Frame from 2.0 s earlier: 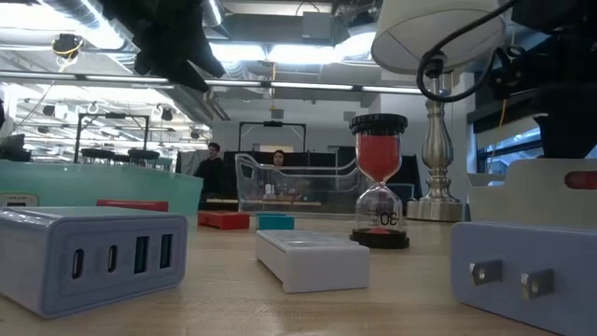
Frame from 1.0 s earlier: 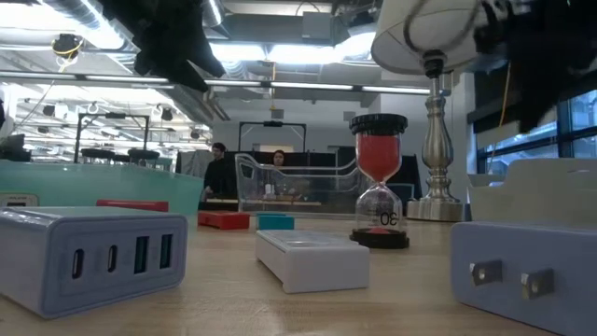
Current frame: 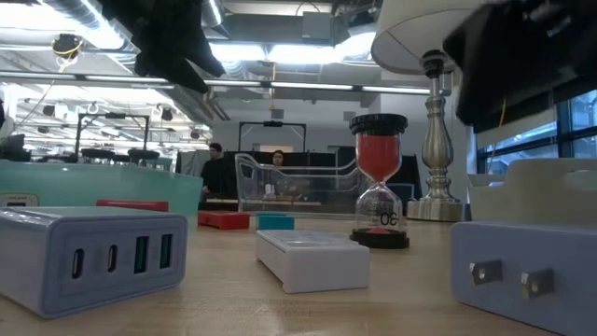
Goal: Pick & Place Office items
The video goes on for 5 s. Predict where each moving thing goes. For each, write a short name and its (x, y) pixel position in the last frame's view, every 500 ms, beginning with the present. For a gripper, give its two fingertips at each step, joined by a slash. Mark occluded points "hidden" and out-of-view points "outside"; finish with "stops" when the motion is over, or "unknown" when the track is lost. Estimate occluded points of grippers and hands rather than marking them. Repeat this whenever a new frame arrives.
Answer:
lavender wall charger with prongs: (534, 277) (512, 271) (491, 265) (469, 259) (463, 155) (459, 92) hidden hidden hidden hidden hidden
robot's right gripper: (568, 85)/(460, 123) outside/(468, 224) outside/(469, 275) (506, 290)/(438, 264) (476, 208)/(445, 191) (462, 78)/(465, 84) (502, 96)/(514, 97) (551, 166)/(566, 161) (556, 191)/(561, 183) (548, 192)/(549, 181) (544, 156)/(541, 146)

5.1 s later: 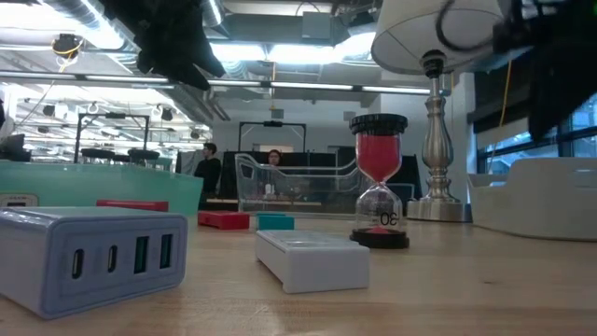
red charger block: (132, 214) (132, 214) (132, 214) (131, 213) (128, 210) (125, 207) (121, 205) (117, 205) (113, 202) (174, 157) (291, 123)
robot's left gripper: (210, 89)/(222, 77) (217, 83)/(229, 68) (218, 83)/(225, 66) (193, 140)/(178, 129) (156, 202)/(131, 206) (164, 203)/(142, 211) (155, 203)/(131, 210) (137, 208)/(102, 212) (118, 208)/(90, 211) (176, 158)/(164, 154) (304, 125)/(304, 122)
robot's right gripper: (532, 139)/(531, 132) (458, 78)/(465, 91) (448, 70)/(456, 85) (448, 71)/(455, 84) (448, 71)/(455, 84) (448, 71)/(455, 84) (448, 71)/(454, 84) (445, 70)/(453, 83) stops

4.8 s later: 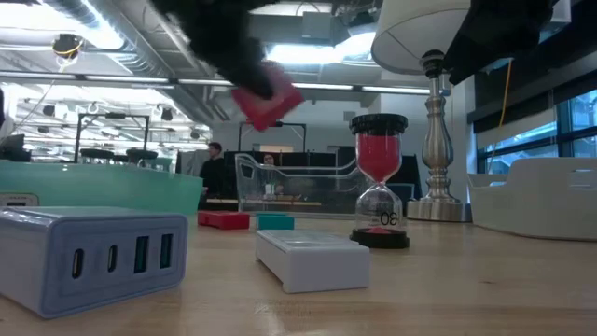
red charger block: (268, 96) (317, 156) (334, 185) (335, 197) (337, 205) (338, 210) stops
robot's left gripper: (276, 105)/(272, 100) (325, 164)/(328, 160) (340, 185)/(345, 183) (335, 202)/(339, 201) (337, 201)/(341, 200) (342, 185)/(347, 182) (280, 114)/(280, 107) (214, 93)/(216, 86) (184, 103)/(187, 100) (177, 107)/(181, 104) (179, 106)/(182, 103)
robot's right gripper: (444, 68)/(451, 82) (444, 67)/(451, 81) (443, 67)/(451, 81) (444, 66)/(451, 80) (444, 66)/(451, 80) (444, 66)/(451, 80) (430, 61)/(439, 72) (376, 83)/(382, 97) (352, 120)/(351, 130) (339, 187)/(333, 185) (338, 204)/(337, 203)

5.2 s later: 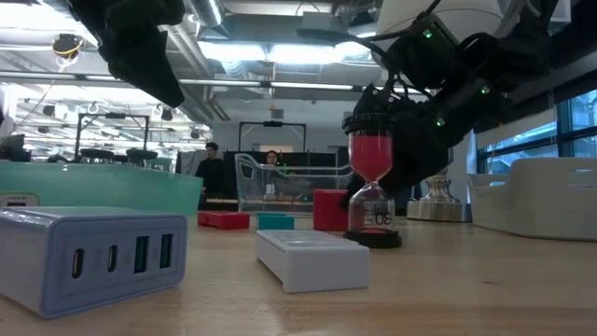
red charger block: (338, 210) (370, 164) (441, 149) (501, 158) (505, 174) (508, 189) stops
green and white USB charger: (16, 209) (16, 209) (16, 209) (16, 209) (16, 209) (16, 209) (16, 209) (16, 209) (16, 209) (37, 197) (86, 159)
robot's left gripper: (179, 107)/(183, 103) (180, 106)/(183, 103) (180, 106)/(183, 103) (183, 103)/(188, 100) (183, 103)/(188, 100) (183, 103)/(187, 101) (147, 117)/(141, 105) (46, 147)/outside (40, 191)/outside (29, 212)/outside (103, 170)/(78, 167)
robot's right gripper: (339, 206)/(340, 206) (352, 171)/(353, 176) (461, 139)/(465, 143) (514, 154)/(522, 154) (518, 179)/(527, 178) (525, 189)/(535, 187) (501, 136)/(516, 137) (494, 125)/(509, 129) (490, 123)/(506, 128) (488, 121)/(504, 127) (480, 116)/(496, 124)

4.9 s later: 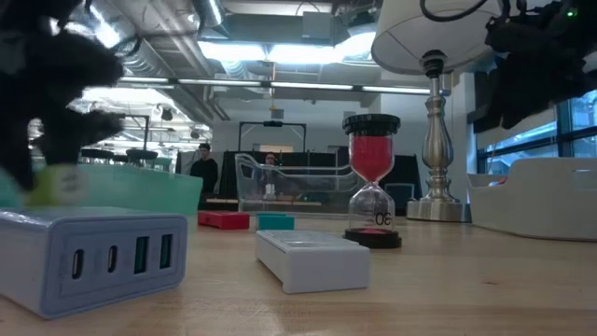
green and white USB charger: (54, 187) (213, 47) (281, 9) (307, 3) (312, 1) (312, 1) (312, 1) (312, 1) (397, 56) (488, 118) (542, 156)
robot's left gripper: (65, 191)/(34, 189) (234, 43)/(231, 36) (291, 6)/outside (306, 6)/outside outside outside outside (309, 1)/outside (282, 38)/(291, 25) (275, 64)/(284, 52) (269, 81)/(277, 70)
robot's right gripper: (486, 120)/(503, 127) (409, 40)/(415, 56) outside outside outside outside outside outside (389, 52)/(390, 64) (521, 136)/(527, 140) (534, 163)/(542, 159)

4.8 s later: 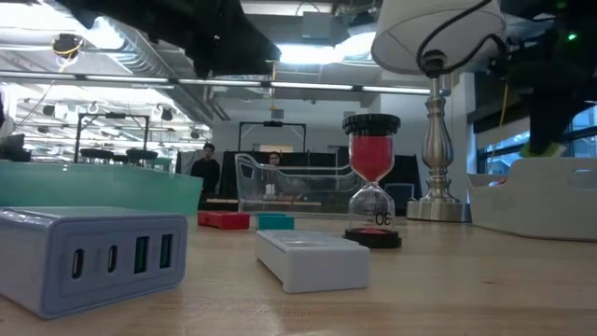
flat red device: (224, 220) (224, 220) (224, 220) (224, 220) (224, 220) (224, 220) (225, 216) (230, 206) (285, 113) (316, 118) (322, 165)
robot's left gripper: (273, 71)/(281, 59) (266, 80)/(274, 67) (263, 80)/(269, 68) (256, 92)/(258, 84) (238, 131)/(231, 128) (236, 177)/(210, 182) (233, 219)/(209, 229) (226, 219)/(212, 223) (286, 120)/(286, 119) (313, 124)/(318, 123) (316, 168)/(323, 168)
robot's right gripper: (534, 153)/(542, 151) (541, 182)/(549, 175) (539, 187)/(548, 179) (528, 180)/(542, 167) (467, 117)/(483, 114) (459, 110)/(474, 107) (456, 108)/(470, 106) (456, 108)/(469, 106) (454, 107)/(465, 103) (445, 103)/(457, 98) (446, 104)/(457, 98)

